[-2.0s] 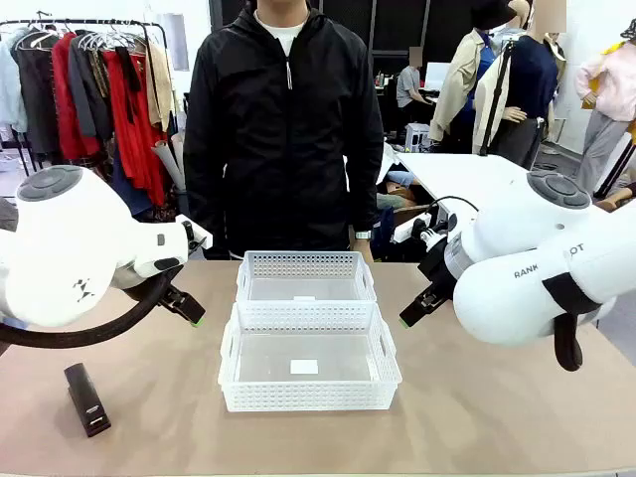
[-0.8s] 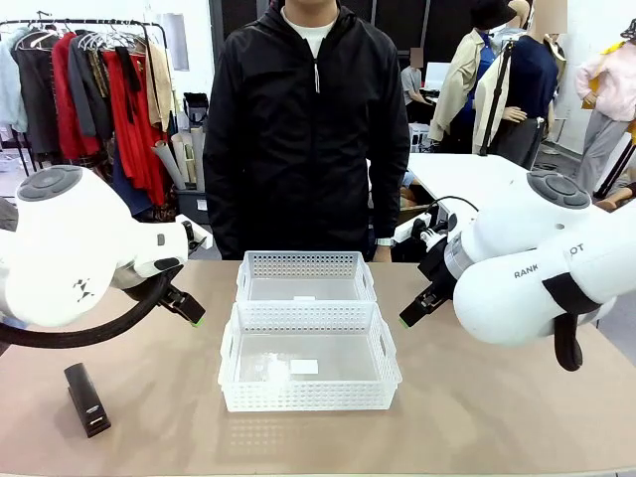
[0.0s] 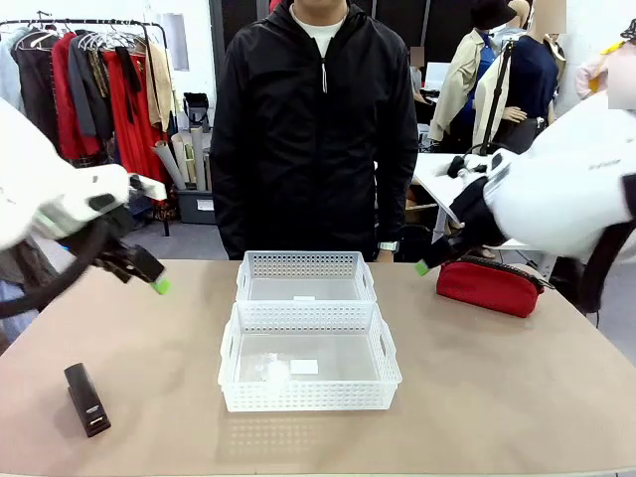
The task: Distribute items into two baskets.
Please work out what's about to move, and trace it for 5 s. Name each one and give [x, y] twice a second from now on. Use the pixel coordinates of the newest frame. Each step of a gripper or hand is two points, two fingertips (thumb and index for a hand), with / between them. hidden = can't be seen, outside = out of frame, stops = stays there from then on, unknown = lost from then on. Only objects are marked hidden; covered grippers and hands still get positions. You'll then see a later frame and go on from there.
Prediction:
hand on the right: [376, 279]/[383, 289] [374, 277]/[381, 288] [372, 275]/[380, 286] [385, 265]/[399, 277] [407, 249]/[431, 263] [429, 233]/[463, 249] [428, 233]/[464, 249] [417, 229]/[456, 242] stops
robot's left gripper: [167, 290]/[134, 279] [99, 270]/[70, 267] [38, 249]/[10, 248] [15, 236]/outside outside outside outside outside outside outside outside
robot's right gripper: [452, 259]/[419, 272] [496, 240]/[468, 244] [557, 241]/[535, 242] [597, 253]/[574, 258] [619, 240]/[597, 243] [623, 240]/[601, 243] [623, 240]/[600, 243] [623, 240]/[600, 243] [621, 240]/[599, 243] [610, 236]/[591, 240] [589, 239]/[579, 243]

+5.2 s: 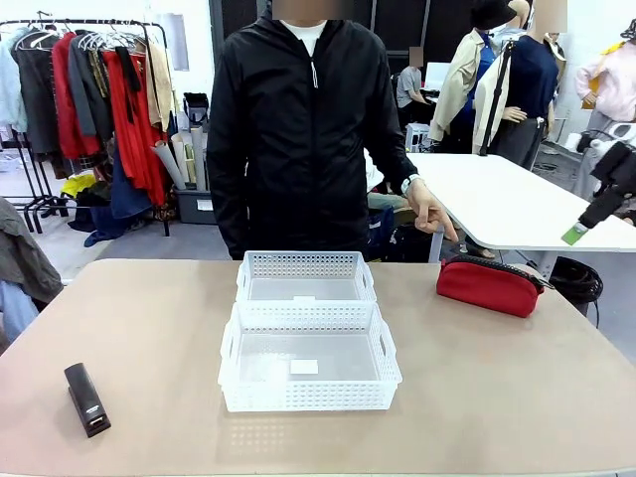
hand on the right: [418, 226]/[457, 241] [420, 227]/[458, 242] [421, 228]/[459, 244] [421, 229]/[458, 245] [420, 230]/[457, 247] [420, 230]/[457, 248] [419, 231]/[457, 248] [418, 232]/[455, 249] [398, 237]/[411, 251] [377, 256]/[382, 268] [367, 267]/[375, 278]
robot's right gripper: [573, 238]/[566, 242] [546, 229]/[539, 232] [529, 228]/[519, 237] [513, 237]/[503, 248] [506, 255]/[497, 266] [506, 266]/[498, 277] [505, 278]/[497, 291] [501, 282]/[494, 294] [499, 288]/[495, 294] stops

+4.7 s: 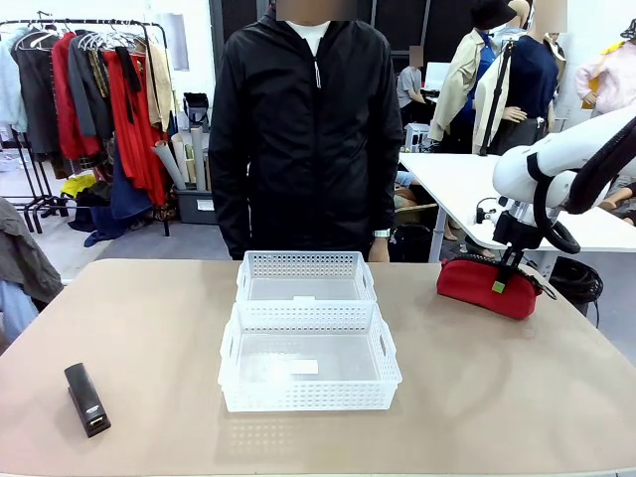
red zippered pouch: [488, 286] [488, 286] [481, 273] [475, 260] [484, 251] [505, 245] [526, 238] stops
hand on the left: outside outside outside outside outside outside outside outside [309, 242]/[297, 251] [328, 235]/[304, 253] [327, 236]/[304, 257]
robot's right gripper: [498, 291]/[497, 292] [498, 291]/[497, 292] [493, 286]/[493, 287] [475, 269]/[475, 270] [495, 247]/[495, 249] [515, 243]/[515, 244] [536, 243]/[536, 244] stops

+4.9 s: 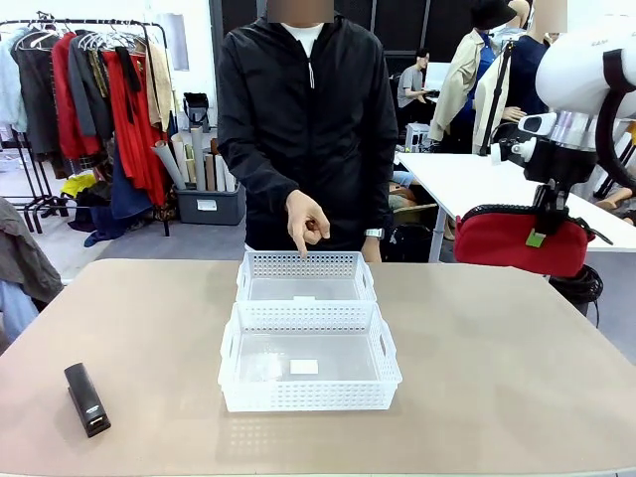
red zippered pouch: [522, 241] [522, 241] [521, 253] [520, 266] [510, 281] [494, 296] [473, 308] [455, 312] [476, 305] [506, 296] [525, 289]
hand on the left: [327, 236]/[304, 257] [325, 236]/[302, 255] [325, 238]/[301, 258] [326, 240]/[300, 260] [327, 241]/[301, 262] [328, 242]/[302, 262] [327, 242]/[302, 262] [328, 238]/[305, 253] [356, 193]/[338, 187] [391, 137]/[378, 107] [395, 119]/[386, 83]
robot's right gripper: [531, 245]/[532, 247] [531, 245]/[532, 247] [531, 247]/[531, 249] [533, 269]/[534, 271] [529, 286]/[530, 288] [511, 301]/[513, 303] [488, 315]/[489, 317] [466, 320]/[468, 322] [450, 326]/[450, 329] [474, 314]/[475, 316] [539, 292]/[540, 294]

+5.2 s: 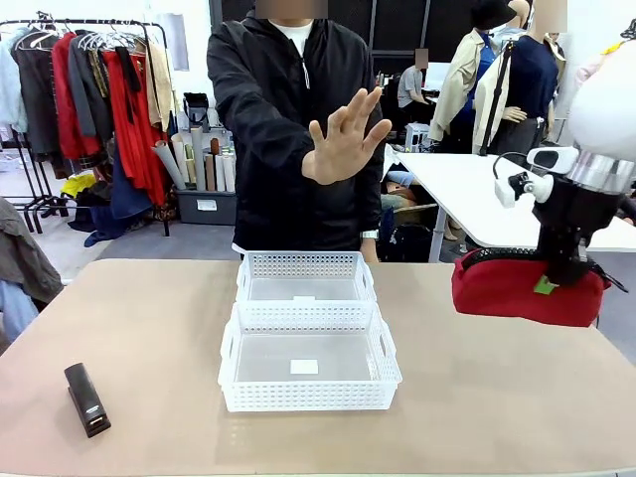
red zippered pouch: [530, 287] [531, 287] [531, 287] [531, 287] [531, 287] [531, 287] [506, 286] [444, 273] [408, 262] [371, 261] [338, 261]
hand on the left: [389, 122]/[380, 88] [386, 124]/[377, 91] [373, 127]/[365, 98] [327, 173]/[316, 166] [315, 214]/[301, 228] [311, 223]/[297, 244] [309, 223]/[296, 243] [309, 227]/[297, 247] [310, 219]/[297, 240] [315, 220]/[300, 240] [318, 219]/[301, 237]
robot's right gripper: [540, 292]/[541, 295] [541, 292]/[542, 295] [541, 292]/[542, 295] [541, 292]/[542, 295] [541, 292]/[542, 295] [541, 292]/[542, 295] [518, 292]/[519, 295] [458, 280]/[459, 282] [421, 269]/[422, 271] [384, 267]/[384, 269] [349, 265]/[350, 267]

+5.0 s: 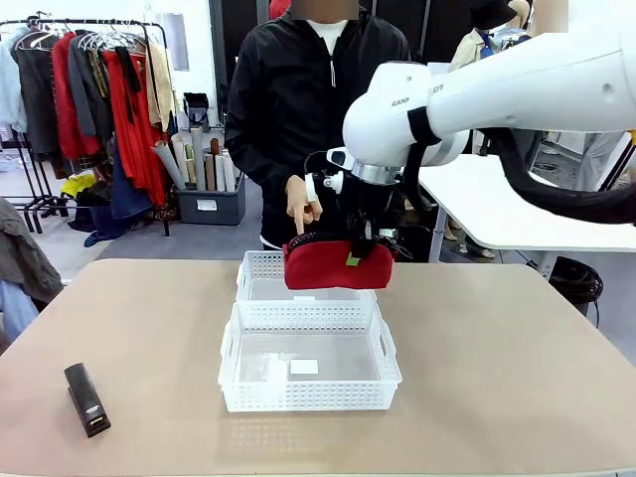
red zippered pouch: [338, 261] [317, 259] [311, 264] [305, 269] [308, 278] [310, 282] stops
hand on the left: [318, 219]/[301, 237] [318, 220]/[302, 238] [319, 220]/[303, 240] [319, 221]/[303, 241] [312, 229]/[299, 248] [274, 263]/[265, 274] [257, 272]/[248, 283] outside outside outside outside
robot's right gripper: [349, 265]/[350, 267] [326, 261]/[326, 263] [317, 263]/[318, 264] [317, 272]/[317, 274] [319, 281]/[319, 283] [321, 285]/[321, 288] [322, 276]/[323, 290] [329, 247]/[329, 271] stops

